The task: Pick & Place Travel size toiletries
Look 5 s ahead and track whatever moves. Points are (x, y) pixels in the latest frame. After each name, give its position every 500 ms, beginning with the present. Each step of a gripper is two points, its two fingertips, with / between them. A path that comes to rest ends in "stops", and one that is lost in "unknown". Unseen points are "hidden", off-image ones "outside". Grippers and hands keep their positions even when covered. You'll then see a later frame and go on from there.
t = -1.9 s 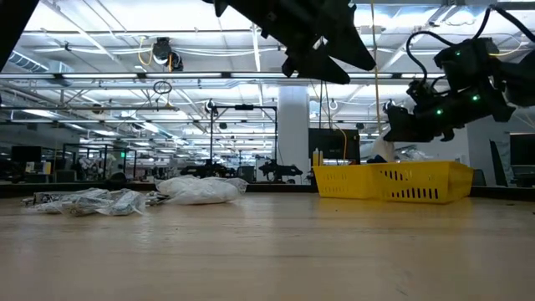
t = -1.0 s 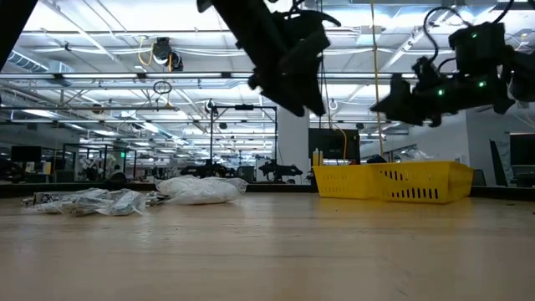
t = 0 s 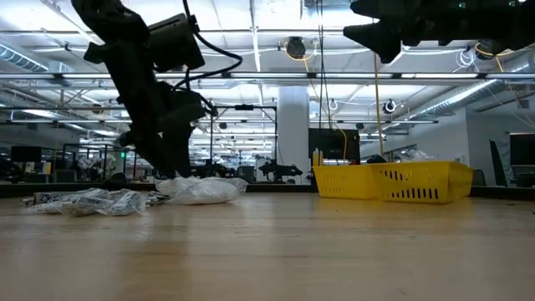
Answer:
white plastic toiletry pouch: (181, 187) (181, 186) (186, 180) (253, 108) (277, 76) (279, 81) (280, 82) (287, 100) (321, 130) (377, 153) hidden
robot's left gripper: (176, 178)/(189, 177) (174, 193)/(187, 196) (189, 181)/(189, 181) (253, 103)/(253, 103) (267, 79)/(267, 79) (267, 84)/(267, 84) (267, 84)/(268, 84) (278, 74)/(284, 66) (286, 49)/(296, 30) (278, 75)/(292, 59) (275, 83)/(288, 69)
robot's right gripper: (351, 11)/(343, 33) (353, 42)/(345, 64) (354, 44)/(347, 67) (353, 42)/(347, 70) (317, 47)/(318, 74) (276, 60)/(280, 82) (280, 66)/(280, 67) (284, 84)/(284, 84) (333, 109)/(333, 109) (376, 143)/(376, 143) (367, 166)/(368, 165)

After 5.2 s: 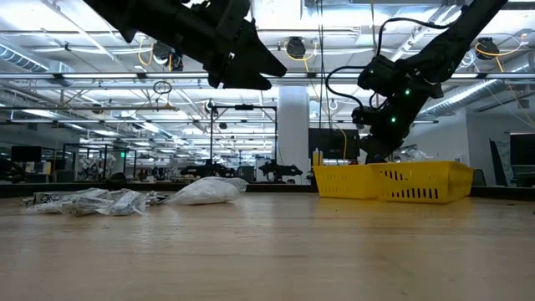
white vanity kit pouch with print: (206, 191) (206, 191) (206, 191) (206, 191) (206, 191) (207, 192) (208, 192) (231, 164) (277, 109) (287, 99) (280, 112)
robot's left gripper: (274, 86)/(286, 73) (271, 92)/(283, 80) (270, 95)/(283, 82) (268, 99)/(281, 86) (249, 128)/(260, 115) (205, 160)/(220, 159) (198, 195)/(211, 201) (218, 185)/(220, 185) (294, 85)/(296, 84) (286, 107)/(287, 105) (282, 116)/(283, 115)
robot's right gripper: (368, 166)/(370, 165) (360, 151)/(371, 148) (375, 162)/(387, 158) (377, 169)/(388, 166) (354, 103)/(361, 110) (350, 87)/(352, 98) (349, 62)/(348, 74) (349, 64)/(348, 77) (346, 67)/(342, 82) (341, 103)/(338, 108) (295, 90)/(293, 83)

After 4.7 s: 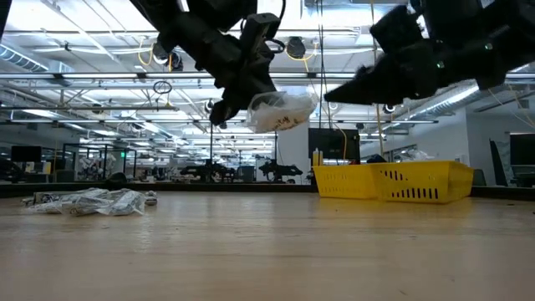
white vanity kit pouch with print: (281, 112) (280, 111) (281, 111) (291, 113) (301, 115) (312, 117) (358, 143) (385, 160) (390, 164) (381, 158) (381, 162)
robot's left gripper: (283, 115)/(284, 113) (283, 115)/(285, 112) (283, 115)/(286, 111) (299, 88)/(301, 83) (294, 86)/(303, 77) (305, 62)/(313, 50) (302, 73)/(309, 61) (300, 96)/(309, 87) (301, 94)/(310, 84) (299, 98)/(308, 88) (299, 98)/(308, 88)
robot's right gripper: (331, 96)/(325, 99) (282, 107)/(282, 97) (278, 97)/(279, 94) (279, 93)/(279, 93) (298, 61)/(298, 61) (316, 81)/(316, 81) (359, 107)/(359, 107) (383, 154)/(383, 154) (388, 165)/(389, 165) (379, 149)/(386, 147) (376, 132)/(384, 132)

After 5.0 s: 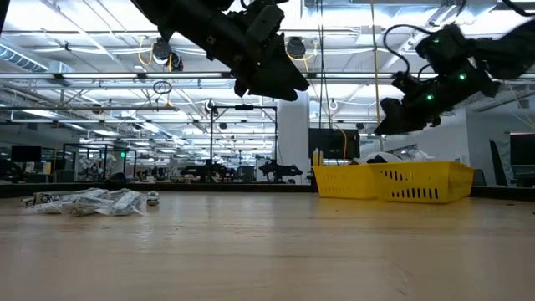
white vanity kit pouch with print: (381, 162) (386, 164) hidden (401, 169) stops
silver nail clipper: (48, 199) (48, 199) (48, 199) (48, 199) (48, 199) (48, 199) (48, 199) (46, 200) (47, 199) (49, 199) (119, 154)
robot's left gripper: (299, 98)/(308, 88) (298, 99)/(307, 90) (297, 100)/(306, 91) (297, 100)/(305, 91) (260, 103)/(269, 98) (129, 127)/(143, 133) (60, 167)/(78, 170) (53, 198)/(73, 200) (36, 207)/(59, 209) (51, 207)/(54, 208) (144, 134)/(145, 134)
robot's right gripper: (376, 132)/(384, 132) (377, 160)/(378, 160) (390, 187)/(390, 187) (382, 161)/(382, 161) (359, 115)/(360, 116) (346, 21)/(340, 29) outside outside/(349, 1) outside/(349, 1) outside/(350, 5) outside/(352, 15)

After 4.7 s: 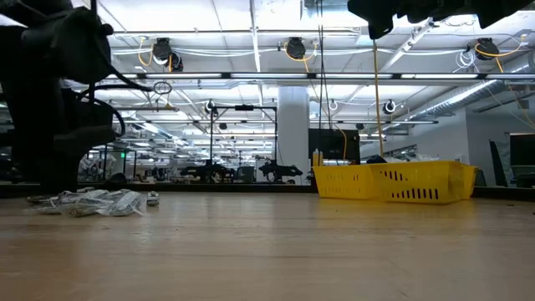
silver nail clipper: (50, 199) (165, 124) (280, 48) (282, 47) (284, 45) (285, 44) (285, 46) (288, 73) (293, 116) (349, 145) hidden
robot's left gripper: (66, 200)/(69, 200) (211, 75)/(212, 74) (287, 46)/(288, 45) (291, 52)/(292, 51) (291, 47)/(292, 45) (291, 43)/(292, 42) (292, 44)/(293, 42) (287, 59)/(292, 50) (271, 62)/(290, 48) (203, 134)/(222, 139) (172, 155)/(191, 160)
robot's right gripper: outside/(350, 5) (356, 11)/(343, 29) (320, 16)/(313, 32) (292, 16)/(289, 32) (292, 17)/(290, 31) (291, 21)/(290, 37) (281, 31)/(281, 37) (281, 36)/(280, 39) (286, 102)/(287, 104) (340, 134)/(342, 135) (344, 151)/(349, 152)

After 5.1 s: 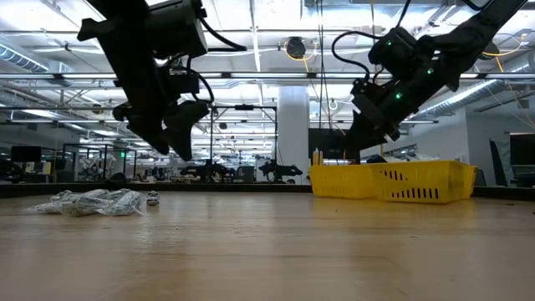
silver nail clipper: (67, 197) (67, 197) (67, 197) (63, 198) (64, 198) (109, 176) (237, 109) (304, 23) (303, 23) (302, 33) (303, 33)
robot's left gripper: (171, 155)/(191, 160) (118, 175)/(138, 179) (67, 179)/(89, 184) (44, 199)/(64, 207) (60, 205)/(70, 209) (101, 195)/(103, 196) (236, 113)/(237, 113) (302, 33)/(303, 32) (303, 33)/(303, 32) (301, 43)/(301, 41) (303, 39)/(304, 38)
robot's right gripper: (342, 148)/(349, 151) (339, 109)/(347, 117) (339, 101)/(345, 110) (338, 100)/(344, 109) (339, 100)/(344, 109) (339, 90)/(340, 99) (340, 71)/(335, 84) (313, 37)/(310, 54) (302, 29)/(297, 50) (312, 5)/(304, 31) (308, 4)/(303, 26)

